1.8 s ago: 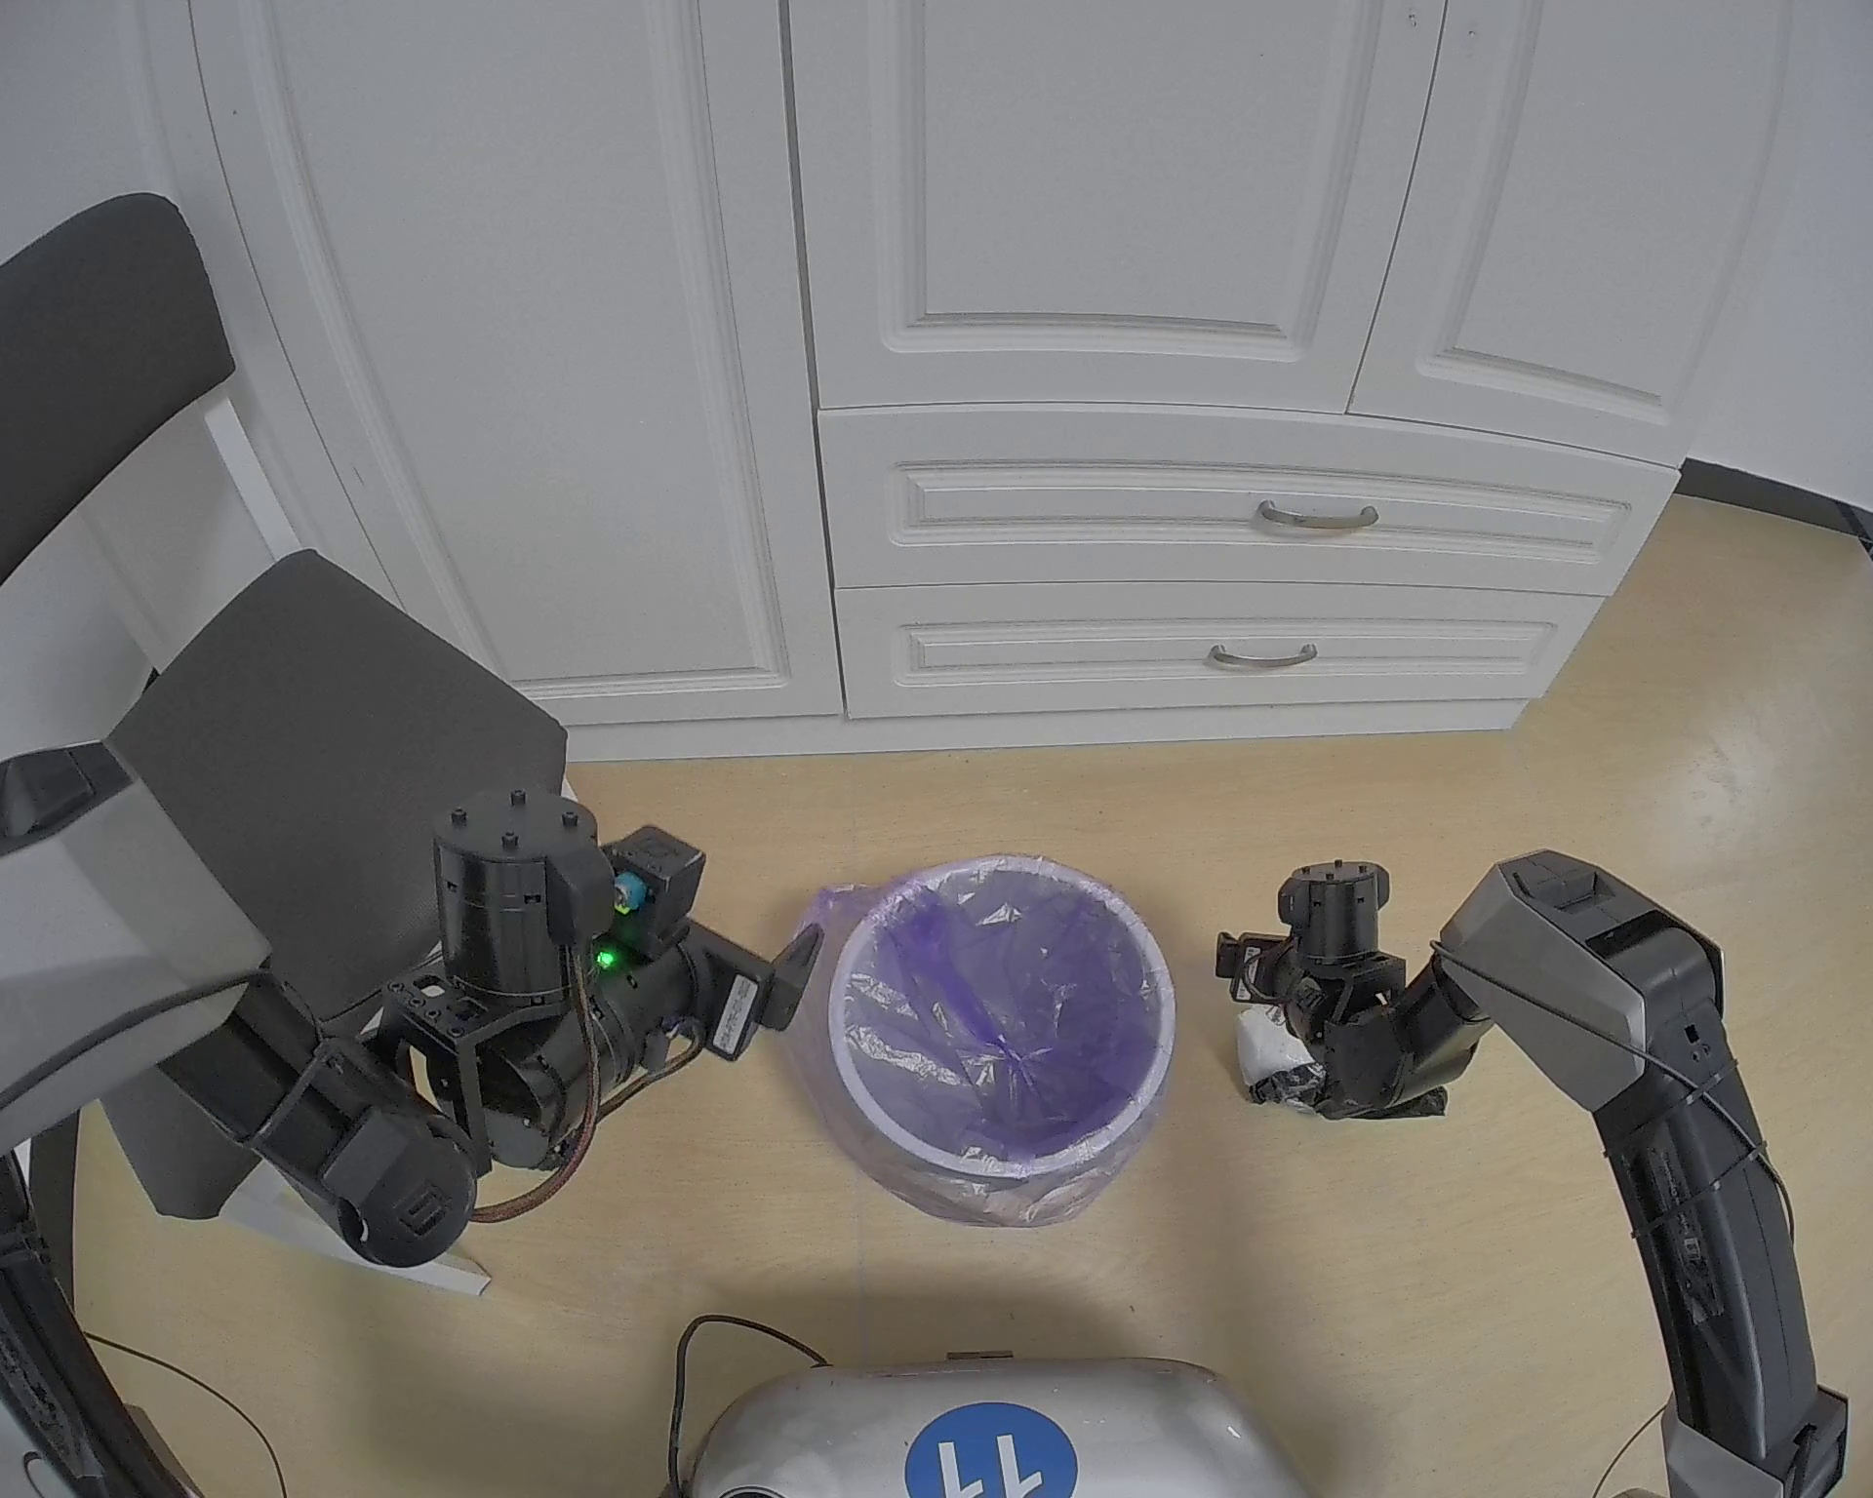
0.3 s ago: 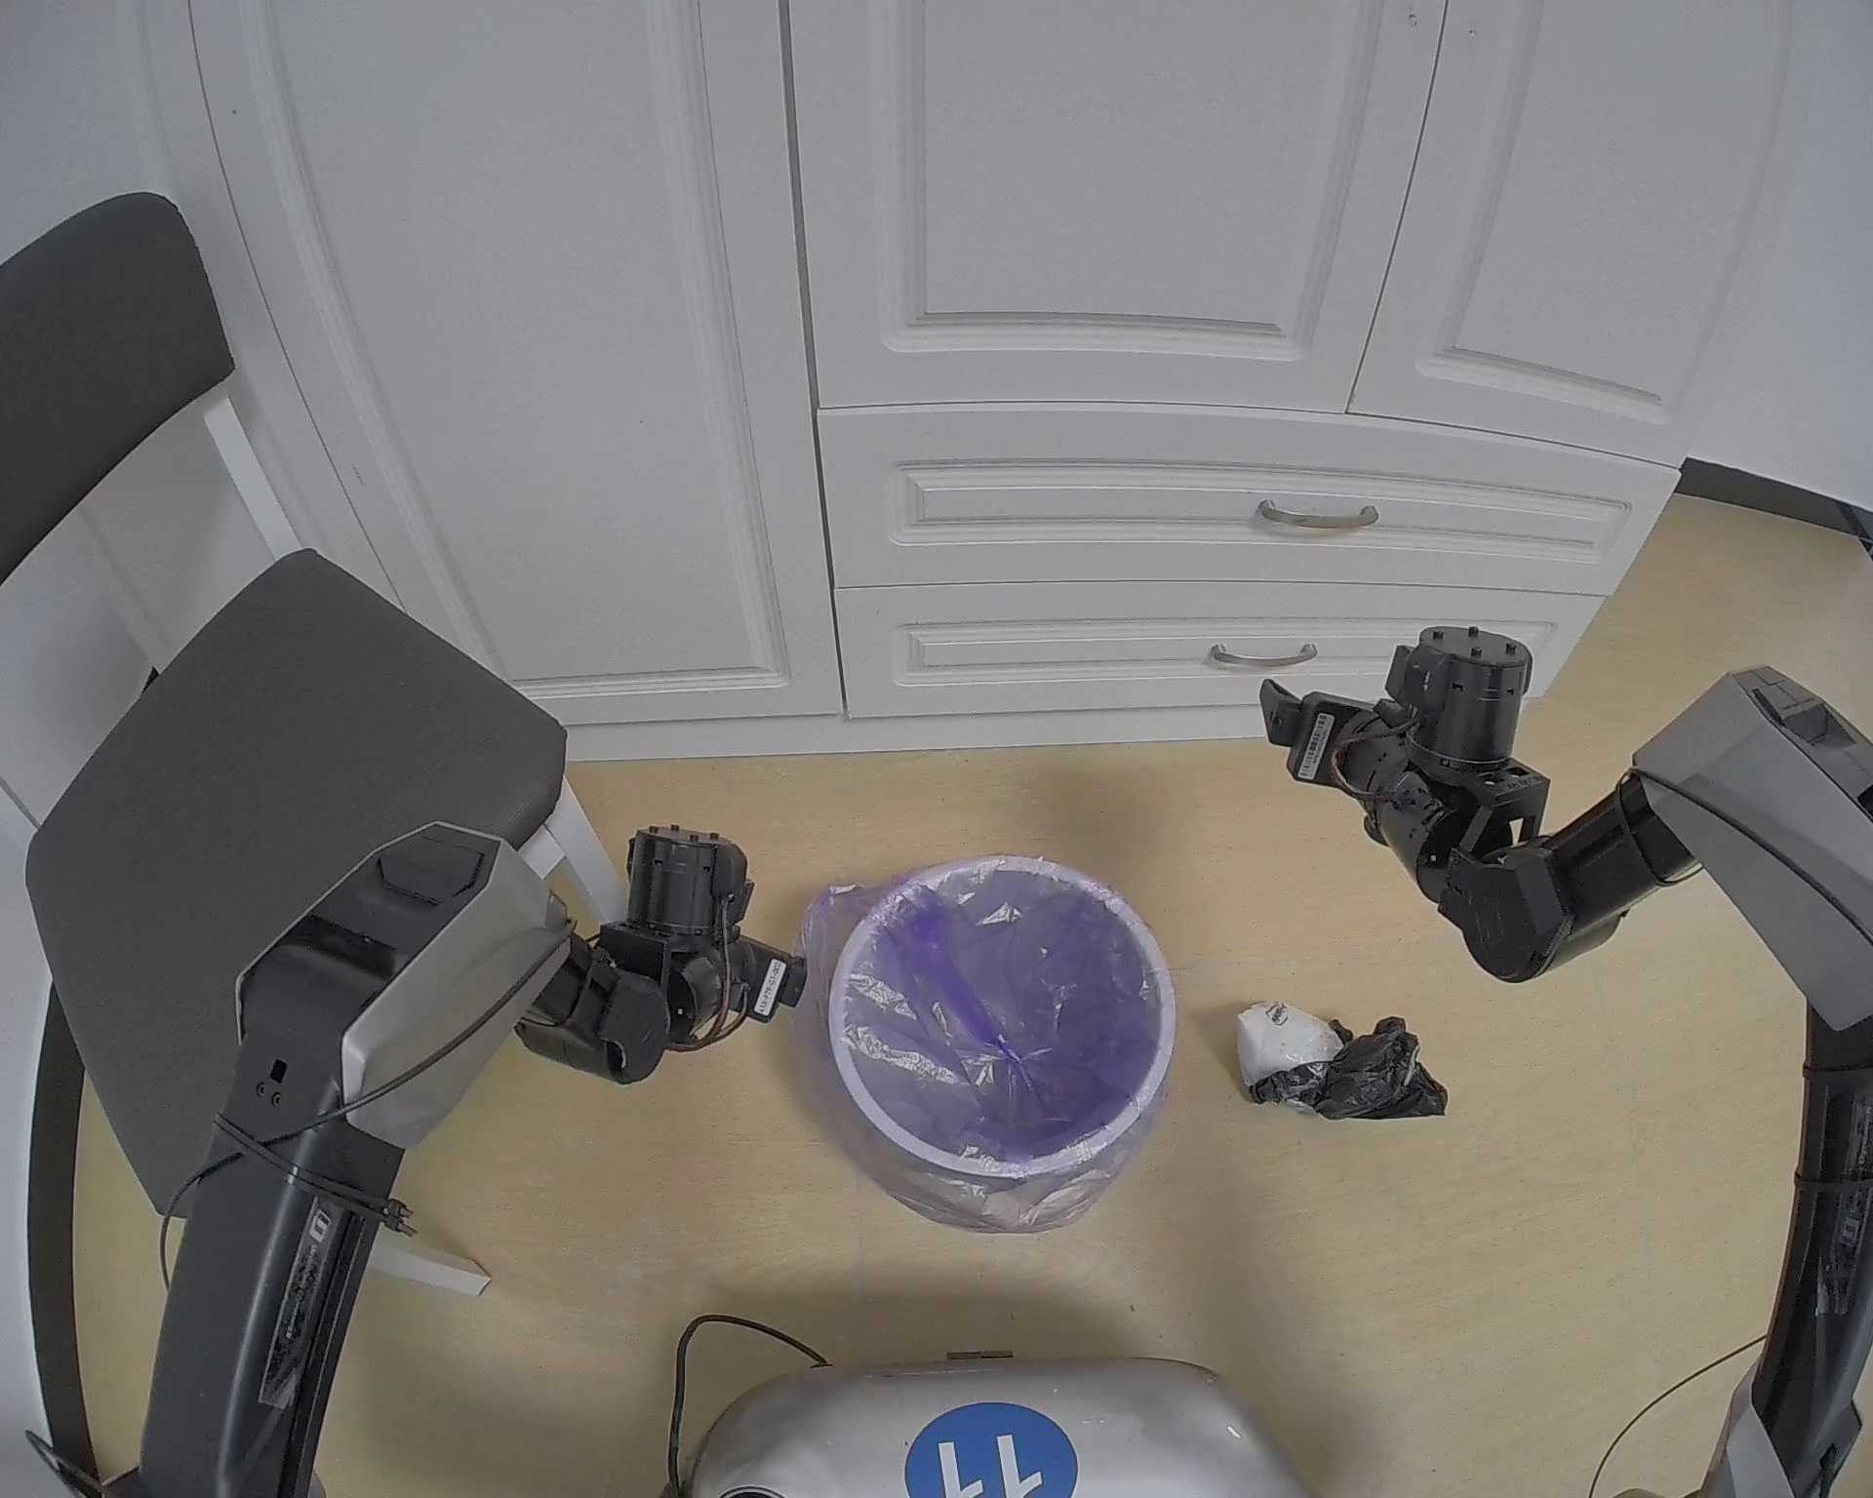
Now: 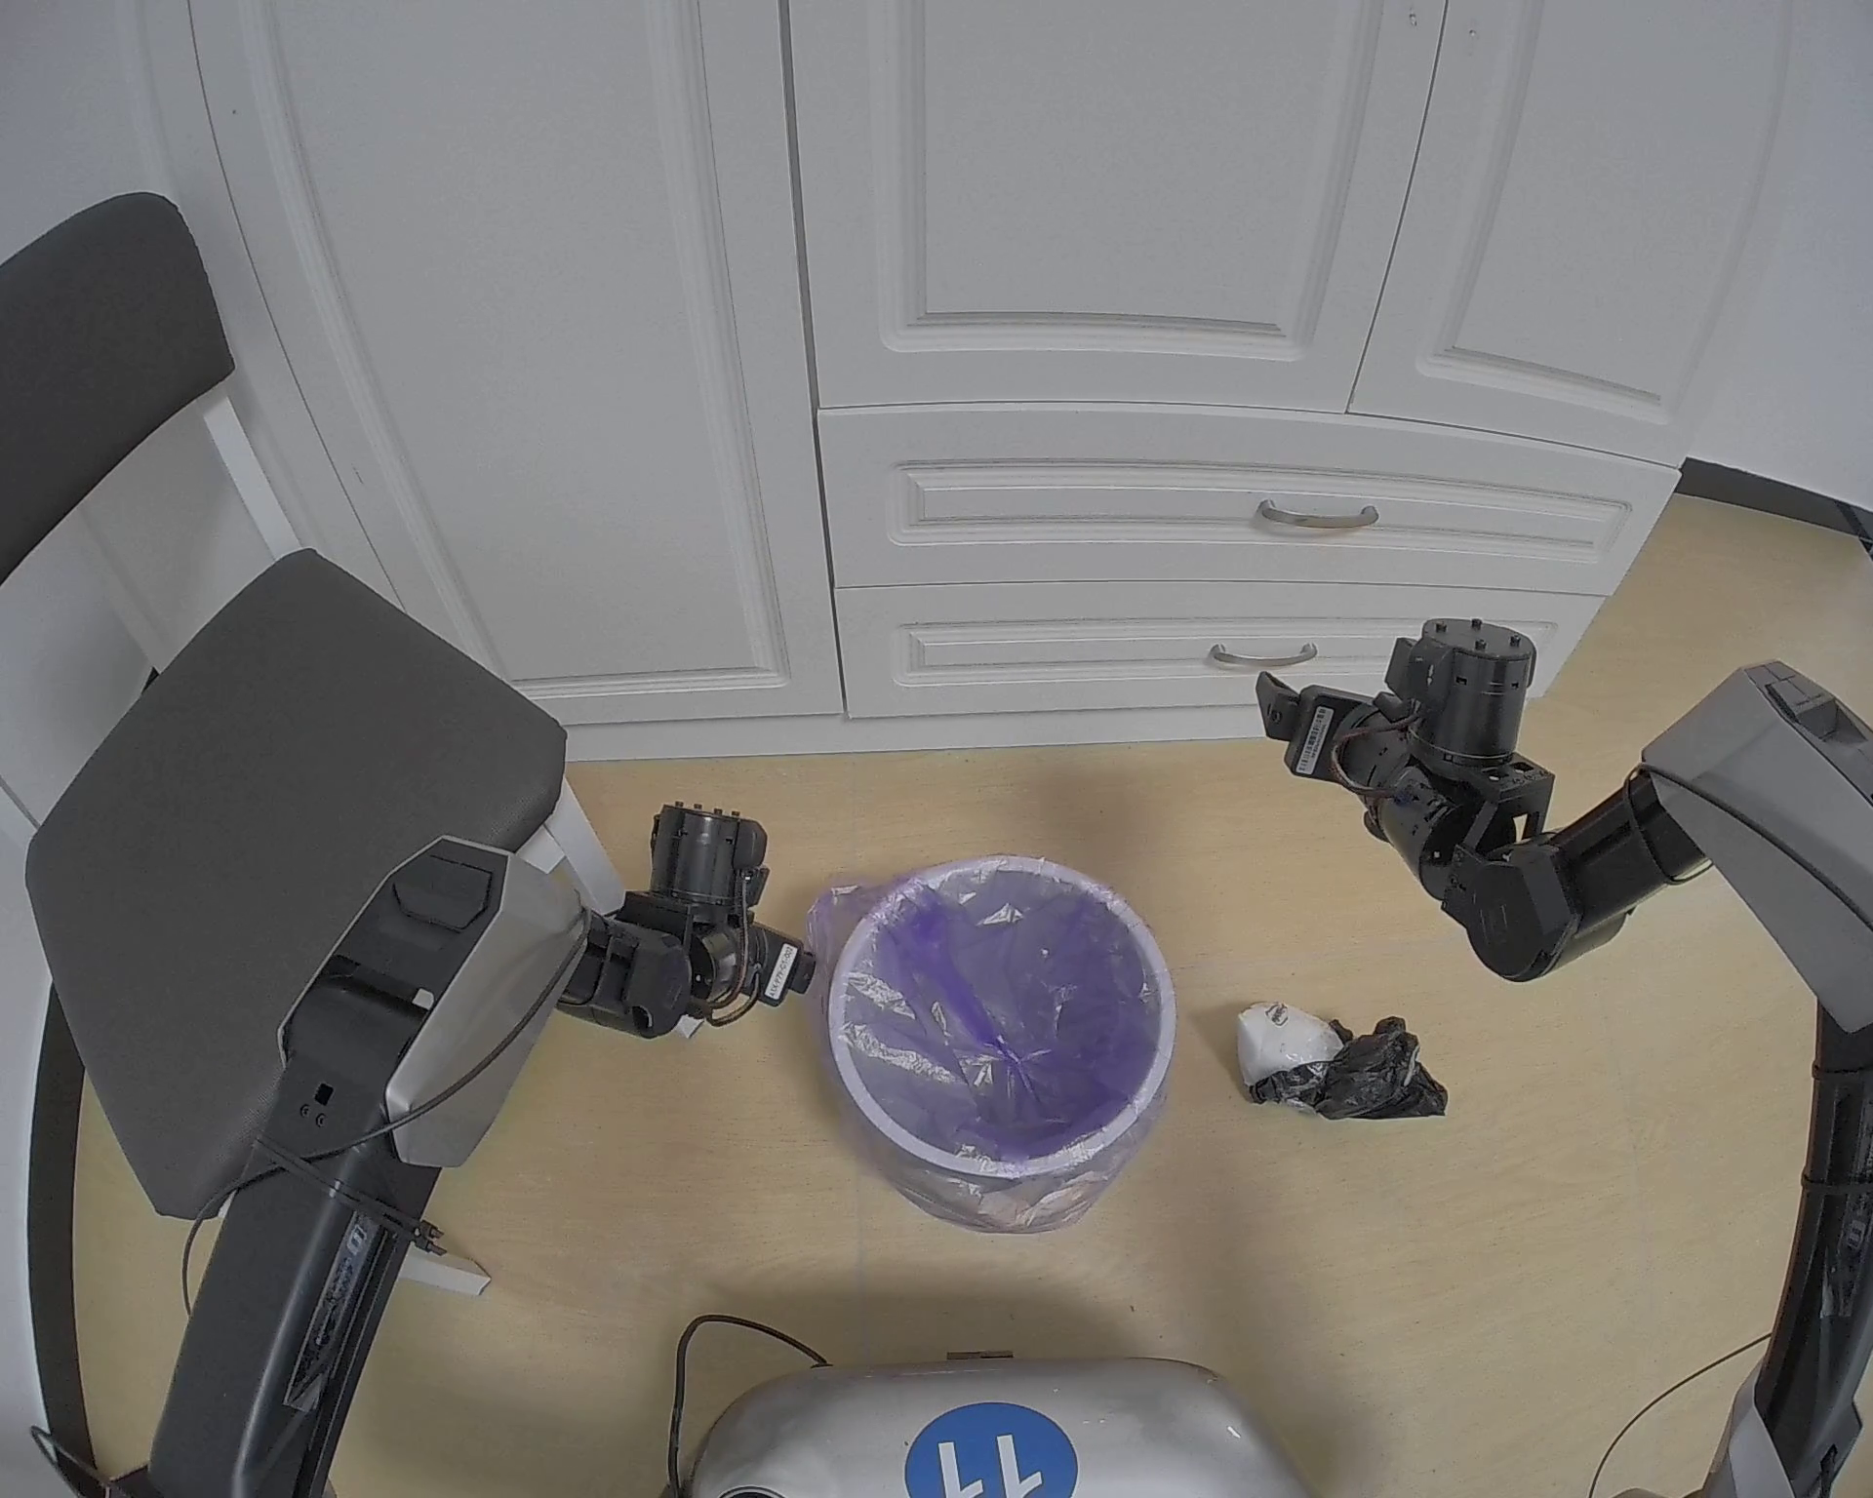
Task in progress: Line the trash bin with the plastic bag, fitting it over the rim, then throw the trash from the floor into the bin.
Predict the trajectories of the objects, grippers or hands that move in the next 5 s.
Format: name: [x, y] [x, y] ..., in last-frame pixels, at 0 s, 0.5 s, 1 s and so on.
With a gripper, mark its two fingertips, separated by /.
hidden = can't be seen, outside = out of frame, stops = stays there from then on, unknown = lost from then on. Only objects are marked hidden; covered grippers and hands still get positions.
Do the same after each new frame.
robot's left gripper: [696, 914]/[800, 958] [721, 961]/[821, 1006] [696, 943]/[802, 979] [713, 875]/[827, 921] [702, 773]/[812, 831] [756, 696]/[875, 749] [883, 733]/[1009, 788] [885, 831]/[1012, 887] [832, 891]/[972, 932] [788, 894]/[915, 933] [805, 891]/[925, 922]
robot's right gripper: [1268, 681]/[1390, 706] [1253, 696]/[1376, 718] [1256, 716]/[1381, 730] [1300, 672]/[1426, 687] [1327, 636]/[1453, 655] [1363, 682]/[1494, 670] [1417, 698]/[1535, 673] [1464, 723]/[1562, 701] [1459, 768]/[1547, 762] [1445, 700]/[1544, 704] [1437, 702]/[1537, 705]

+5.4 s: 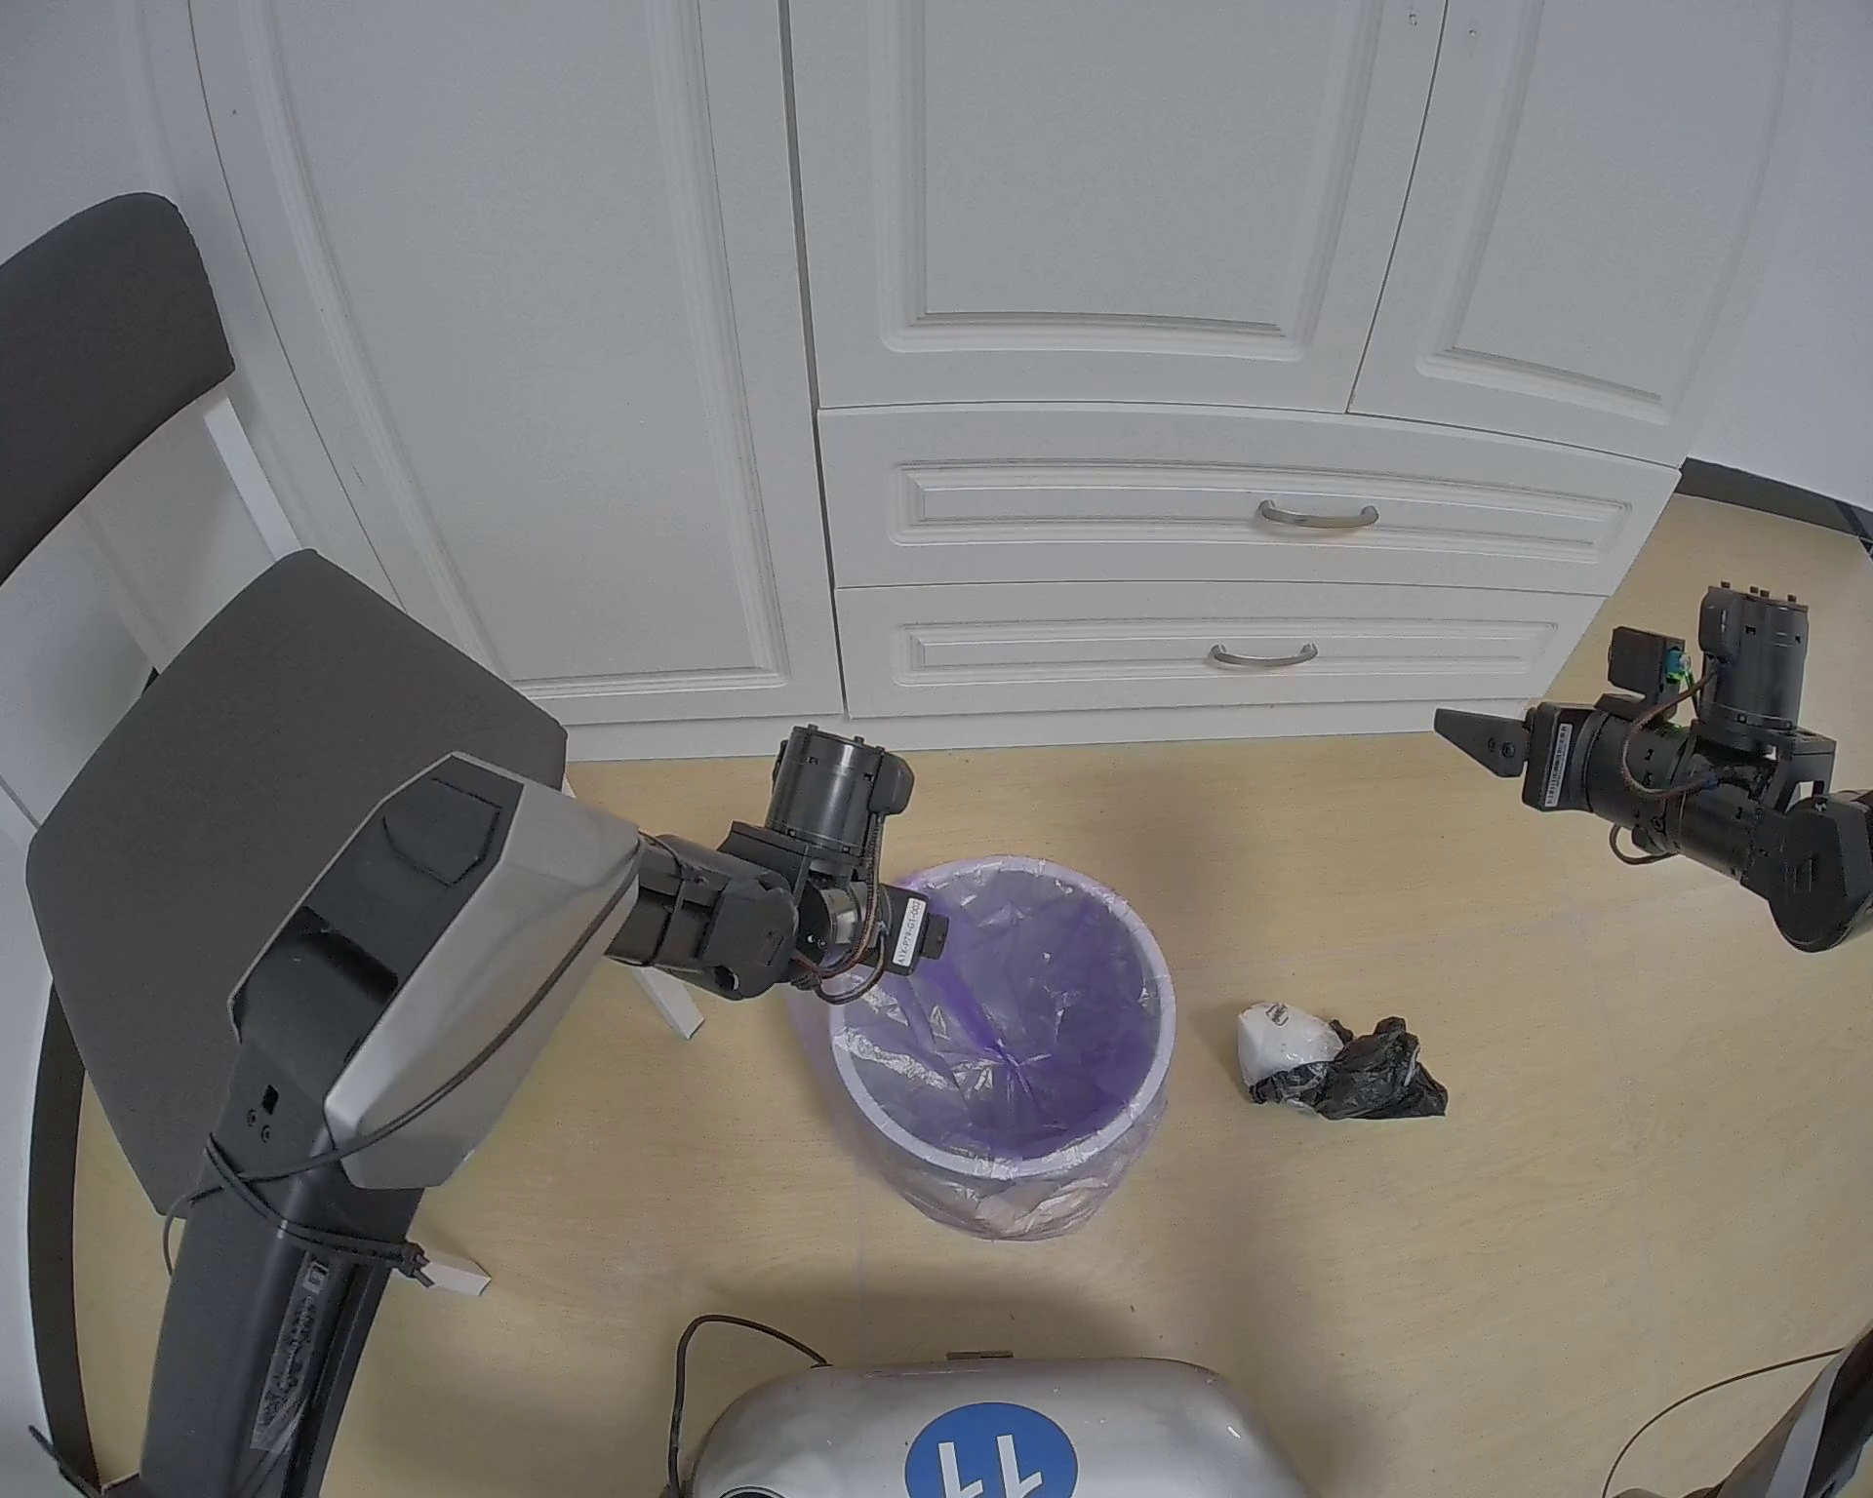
crumpled black and white plastic trash: [1338, 1065] [1338, 1065] [1338, 1065] [1334, 1047] [1332, 1033] [1332, 1033] [1332, 1033] [1324, 1029] [1341, 1013] [1360, 996] [1286, 879]
purple plastic bag: [986, 1042] [986, 1042] [986, 1042] [985, 1020] [983, 1003] stops
robot's left gripper: [805, 892]/[932, 926] [798, 876]/[948, 915] [767, 760]/[950, 782] [577, 627]/[787, 647] [526, 608]/[732, 645] [535, 626]/[744, 683] [548, 639]/[760, 710] [579, 673]/[791, 751] [561, 672]/[776, 783] [357, 558]/[584, 667] [90, 455]/[280, 522]
robot's right gripper: [1442, 721]/[1544, 723] [1423, 832]/[1522, 840] [1377, 896]/[1469, 921] [1360, 913]/[1452, 944] [1347, 931]/[1440, 958] [1333, 941]/[1421, 961] [1323, 1035]/[1407, 1027] [1303, 1052]/[1387, 1041] [1335, 1033]/[1357, 1032] [1372, 1031]/[1379, 1033] [1339, 879]/[1347, 884]

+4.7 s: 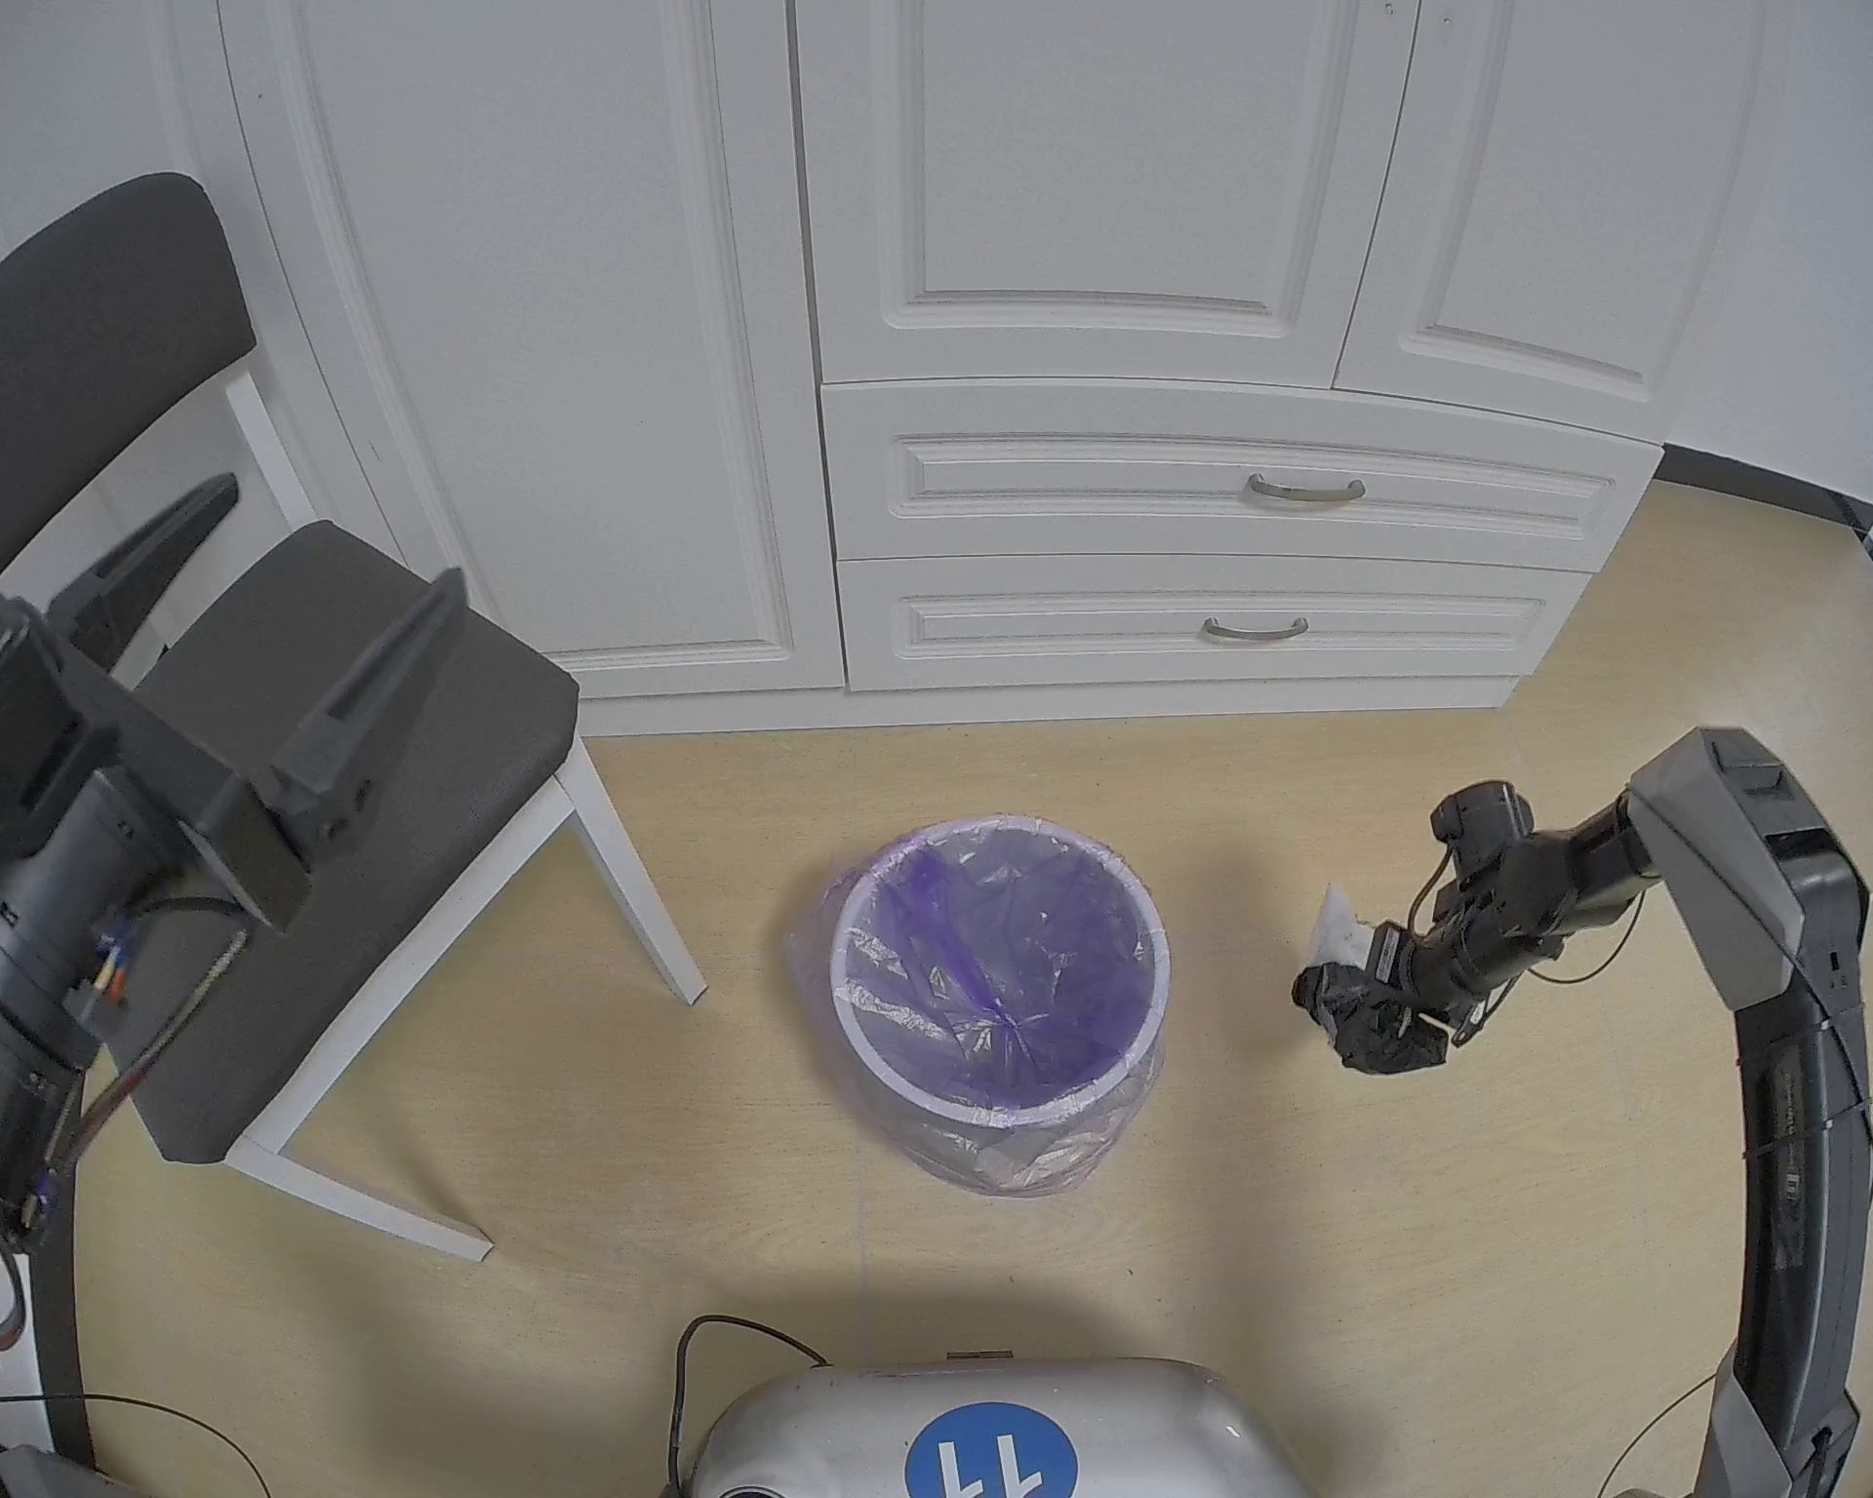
crumpled black and white plastic trash: [1364, 992] [1234, 804] [1113, 714] [1033, 788] [989, 927] [991, 960] [1002, 993] stops
robot's left gripper: [227, 494]/[443, 589] [55, 453]/[239, 512] [99, 476]/[296, 555] [167, 511]/[373, 593] [87, 570]/[279, 606] [29, 574]/[207, 589] [29, 577]/[207, 593] [25, 577]/[201, 591] [43, 613]/[215, 646] stops
robot's right gripper: [1371, 1008]/[1378, 1011] [1245, 805]/[1255, 811] [1102, 684]/[1113, 694] [996, 807]/[1006, 817] [989, 961]/[997, 969] [982, 985]/[990, 992] [989, 1024]/[997, 1031] [995, 1001]/[1002, 1009] [998, 1012]/[1005, 1019] [1000, 981]/[1007, 988] [975, 953]/[1027, 1007]

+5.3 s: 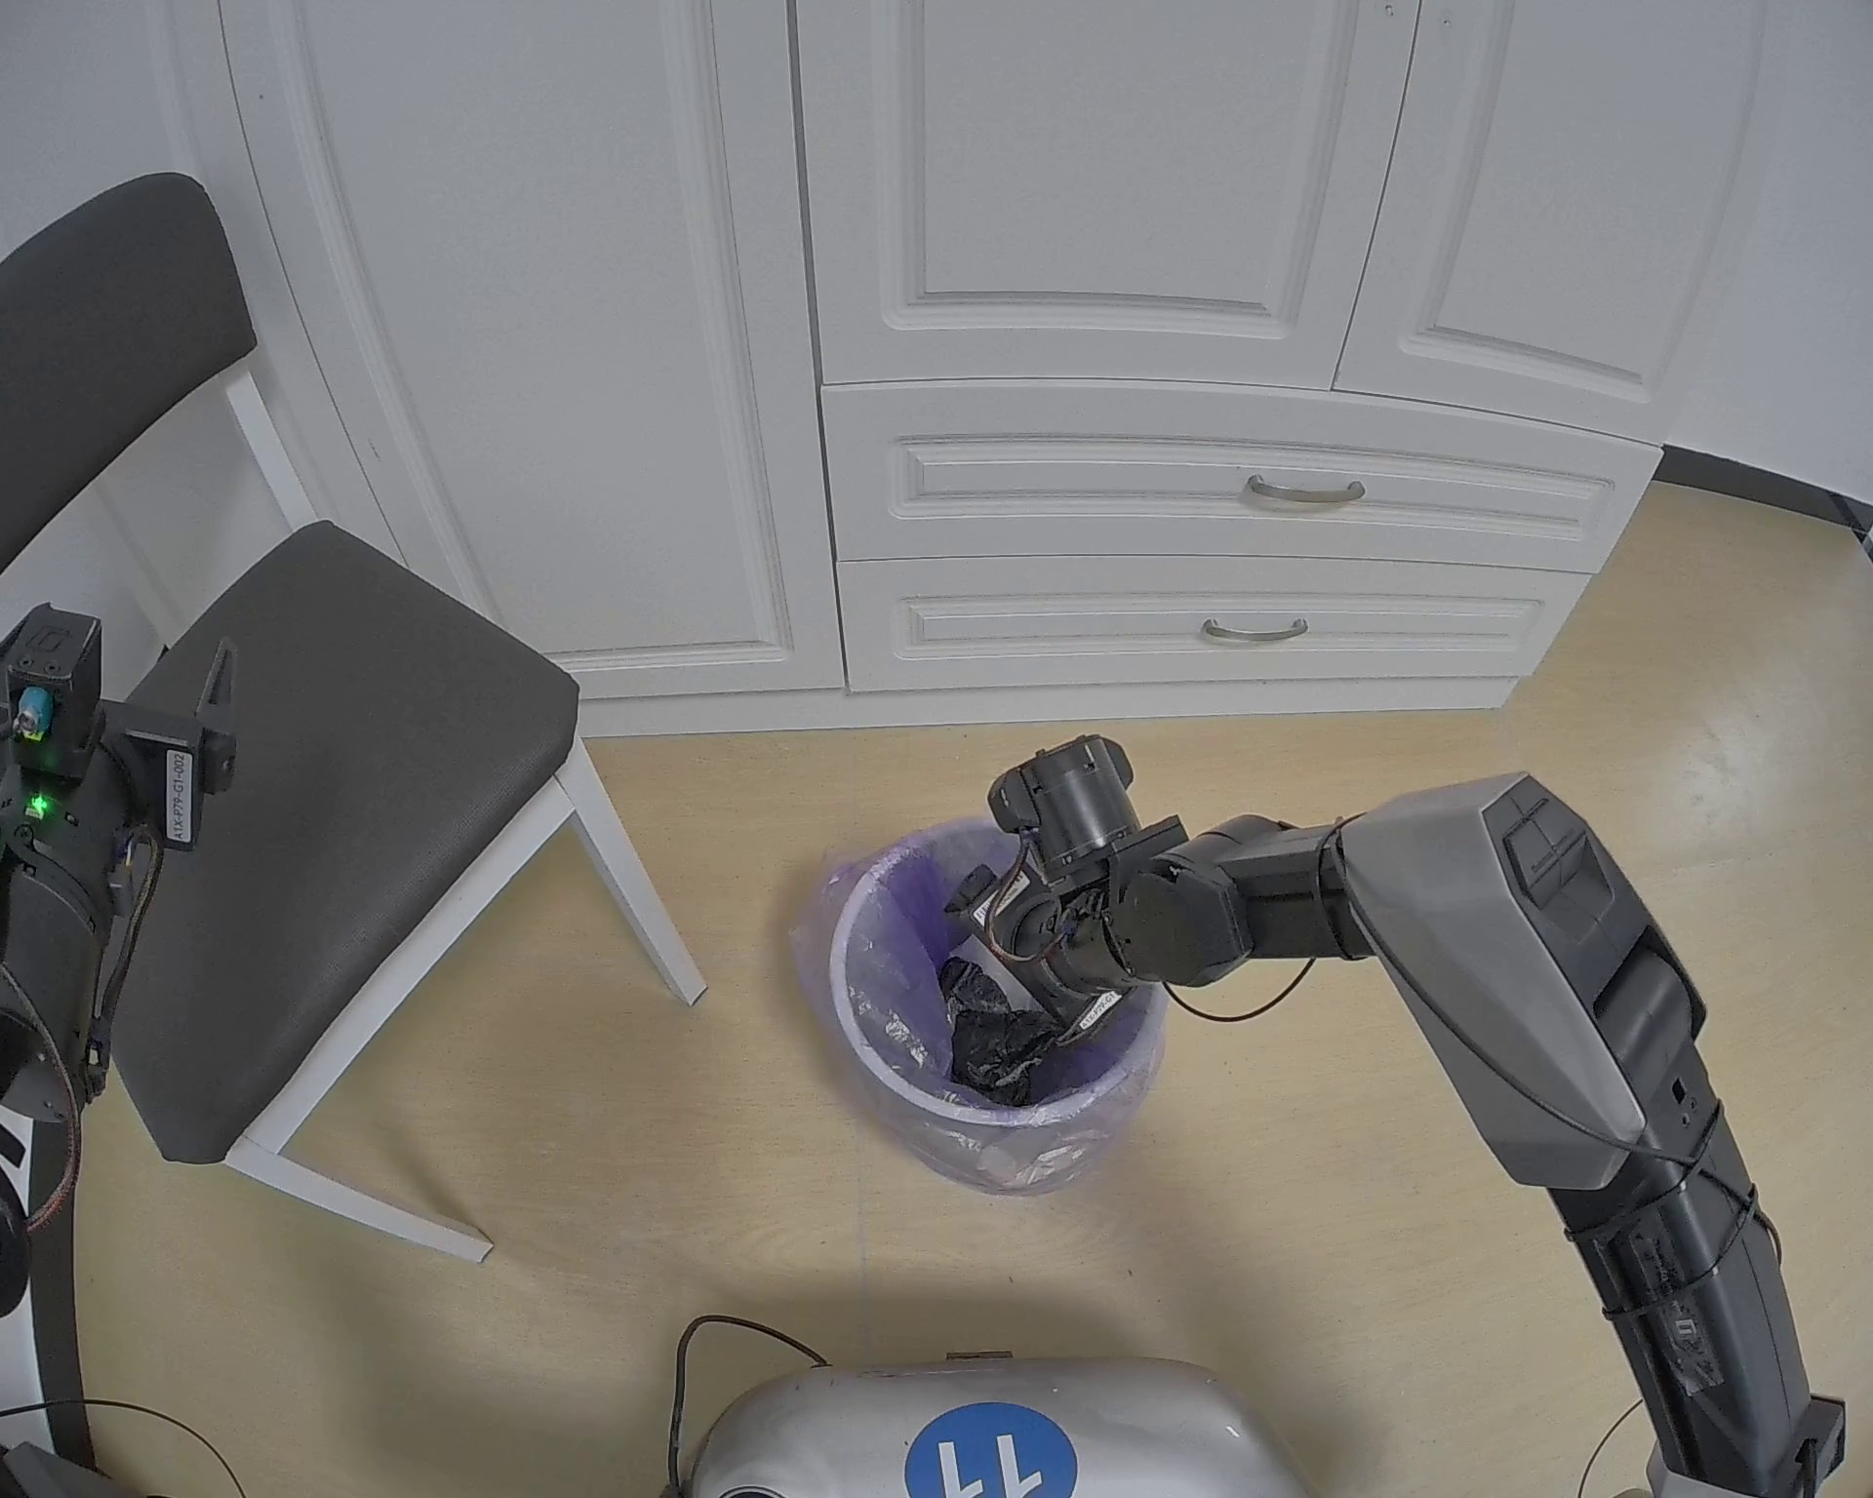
robot's left gripper: [49, 622]/[221, 657] [86, 614]/[261, 661] [150, 612]/[333, 644] [215, 729]/[394, 740] [149, 735]/[322, 735] outside/[133, 671] outside outside outside outside outside/[73, 1218]
robot's right gripper: [952, 913]/[1045, 1011] [957, 826]/[1070, 925] [1090, 722]/[1231, 733] [1454, 787]/[1592, 708] [1572, 801]/[1696, 759] [1690, 772]/[1798, 746] outside outside outside outside outside

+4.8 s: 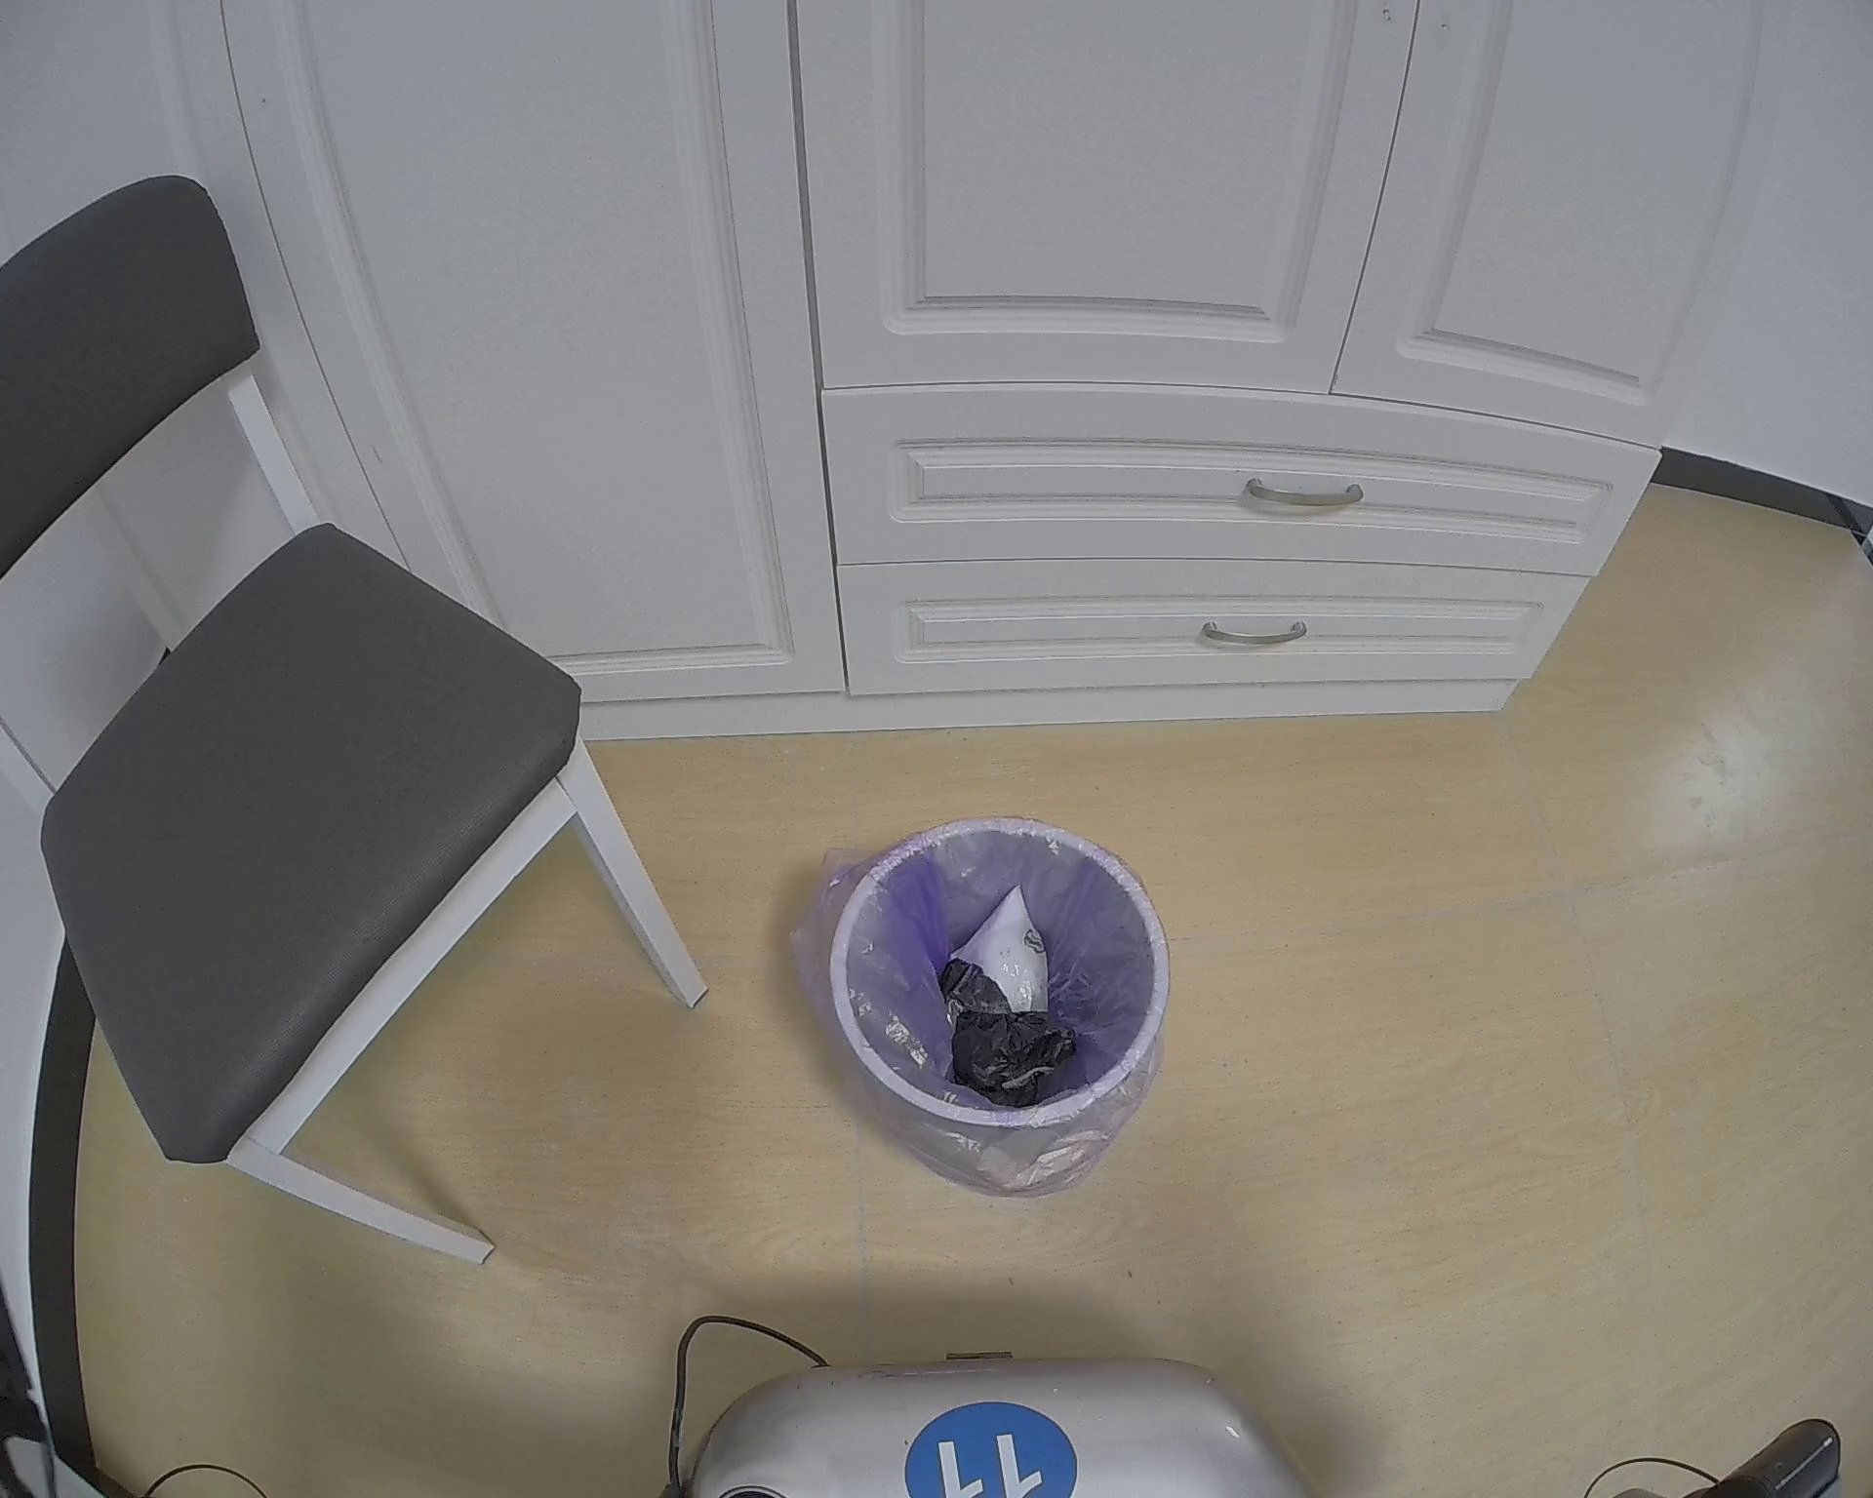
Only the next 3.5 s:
robot's left gripper: outside [49, 1234]/[182, 1298] [86, 1265]/[223, 1334] stops
robot's right gripper: outside outside outside [1776, 1241]/outside [1745, 1273]/[1853, 1191] [1734, 1284]/[1836, 1215] stops

